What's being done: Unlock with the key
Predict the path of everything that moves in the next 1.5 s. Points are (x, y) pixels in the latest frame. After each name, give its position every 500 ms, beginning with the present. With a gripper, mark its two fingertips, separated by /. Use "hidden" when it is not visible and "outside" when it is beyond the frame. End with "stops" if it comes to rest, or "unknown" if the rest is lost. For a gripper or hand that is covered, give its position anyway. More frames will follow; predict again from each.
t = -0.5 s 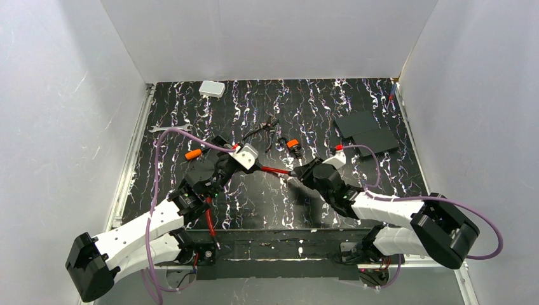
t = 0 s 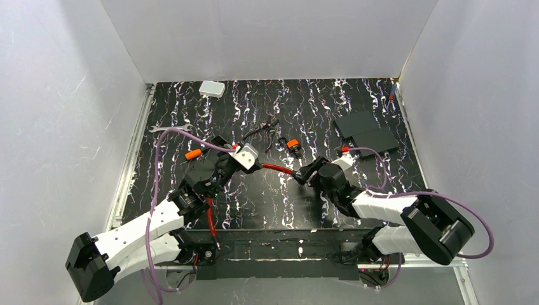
right gripper: (301, 174)/(307, 183) (318, 169)/(327, 175) (319, 155)/(333, 164) (307, 150)/(322, 166)

